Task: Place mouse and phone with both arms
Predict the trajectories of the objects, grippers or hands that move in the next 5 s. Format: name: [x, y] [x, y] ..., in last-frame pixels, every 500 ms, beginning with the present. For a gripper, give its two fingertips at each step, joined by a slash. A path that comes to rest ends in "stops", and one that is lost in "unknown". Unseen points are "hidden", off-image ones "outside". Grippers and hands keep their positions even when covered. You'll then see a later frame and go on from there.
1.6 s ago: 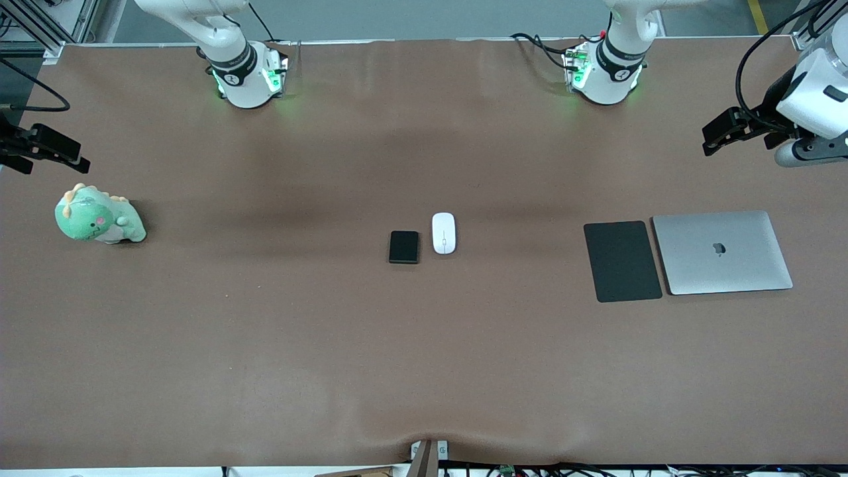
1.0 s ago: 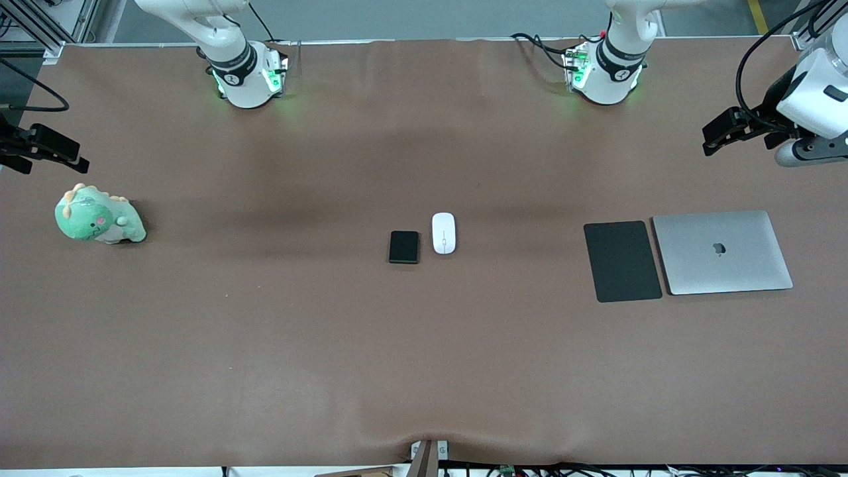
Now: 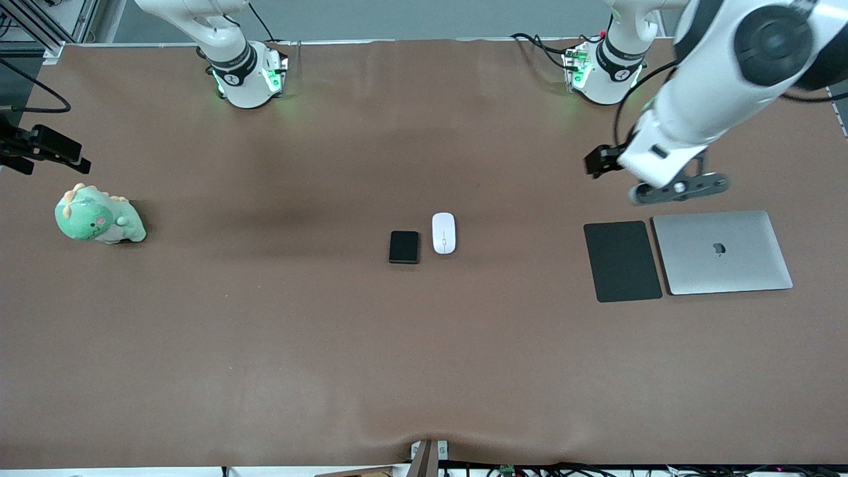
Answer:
white computer mouse: [444, 233] [444, 233] [444, 233] [444, 233] hidden hidden hidden hidden hidden hidden [623, 270]
robot's left gripper: [596, 174]/[646, 166] [492, 197]/[534, 188] [456, 216]/[494, 207] [435, 226]/[470, 222] [434, 235]/[466, 233] [431, 234]/[460, 233] [428, 233]/[454, 232] [431, 235]/[453, 235] [449, 245]/[472, 244] [518, 261]/[544, 259] [611, 274]/[637, 272]
robot's right gripper: [35, 170]/[87, 169] [36, 170]/[88, 169] [39, 171]/[91, 170] [40, 172]/[92, 170] [41, 173]/[93, 172] [69, 190]/[119, 187] [68, 189]/[118, 186] [88, 192]/[136, 187] [147, 207]/[192, 198] [235, 237]/[278, 227] [317, 241]/[357, 237]

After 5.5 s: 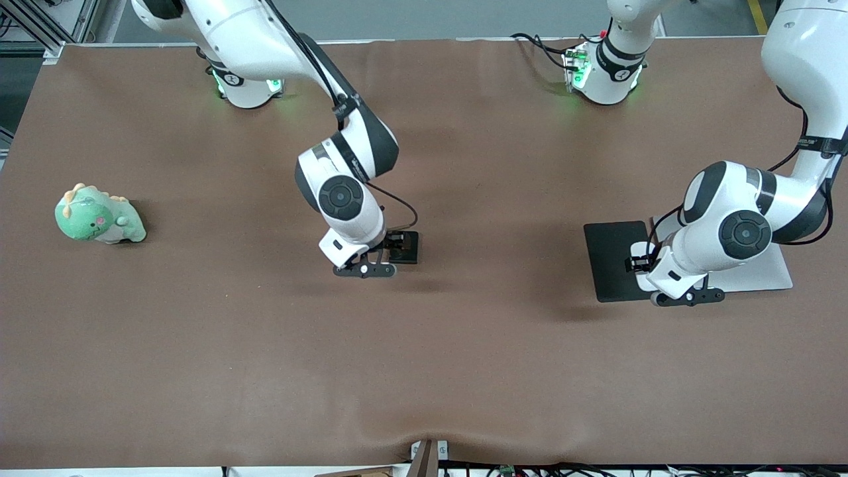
white computer mouse: [645, 265] [628, 265] stops
black folded phone: [404, 246] [404, 246] hidden hidden hidden hidden hidden [279, 274] [206, 272] [180, 266] [171, 255]
robot's left gripper: [634, 268]/[659, 266] [618, 268]/[641, 267] [620, 264]/[642, 263] [615, 264]/[637, 263] [613, 265]/[646, 263] [645, 277]/[685, 272] [686, 263]/[734, 254] [702, 234]/[757, 225] [722, 213]/[778, 203] [727, 183]/[784, 173] [725, 159]/[781, 150]
robot's right gripper: [362, 248]/[398, 248] [375, 258]/[410, 259] [387, 256]/[421, 257] [386, 256]/[420, 257] [387, 257]/[421, 258] [391, 258]/[418, 260] [358, 277]/[388, 282] [257, 283]/[287, 294] [174, 279]/[203, 289] [162, 279]/[190, 285] [151, 264]/[178, 267]

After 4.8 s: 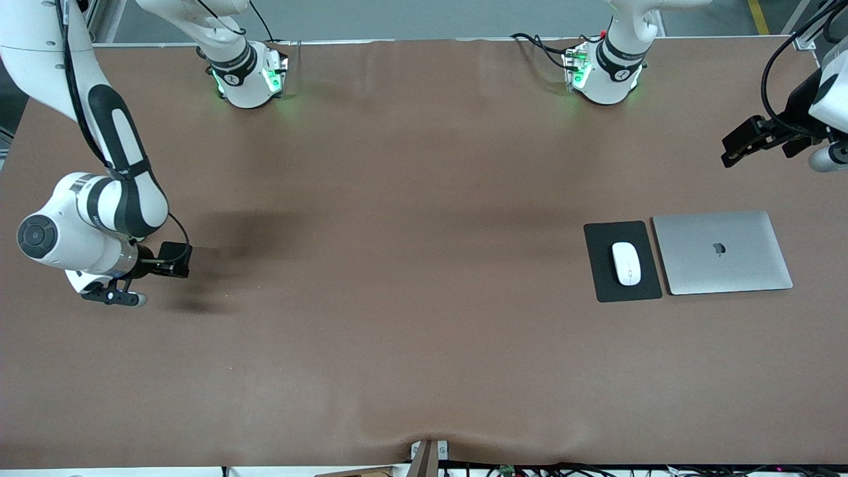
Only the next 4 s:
robot's right gripper: [156, 269]/[184, 273] [154, 260]/[180, 262] [152, 259]/[178, 261] [152, 256]/[178, 258] [150, 255]/[181, 256] [121, 262]/[156, 262] [62, 235]/[106, 231] [59, 192]/[109, 185] [69, 159]/[120, 156]

